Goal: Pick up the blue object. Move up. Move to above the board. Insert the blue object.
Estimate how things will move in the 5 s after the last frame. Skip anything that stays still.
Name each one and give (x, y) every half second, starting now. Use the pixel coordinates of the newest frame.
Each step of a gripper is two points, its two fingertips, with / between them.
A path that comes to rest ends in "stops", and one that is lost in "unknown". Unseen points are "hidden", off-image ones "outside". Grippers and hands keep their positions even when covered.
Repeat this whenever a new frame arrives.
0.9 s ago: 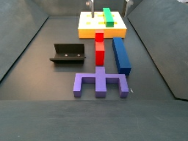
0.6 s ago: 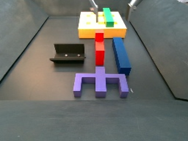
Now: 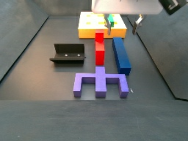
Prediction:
long blue block: (121, 55) (121, 55) (121, 55) (121, 55) (121, 55) (123, 54) (124, 54) (127, 45) (130, 31) (133, 20) hidden
gripper: (109, 33)/(132, 33) (109, 44)/(131, 43) (108, 50)/(129, 50) (111, 52)/(131, 53) (111, 55)/(131, 55) (117, 55)/(126, 55) (117, 54)/(126, 54) (117, 52)/(126, 52) (119, 44)/(128, 44) (125, 14)/(136, 14) outside

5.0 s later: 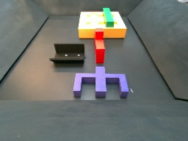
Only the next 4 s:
long blue block: hidden hidden hidden hidden hidden (95, 1) (95, 5) (95, 11) (94, 16)
gripper: outside outside outside outside outside outside (90, 6)/(97, 6) (90, 13)/(97, 13) (90, 17)/(97, 17)

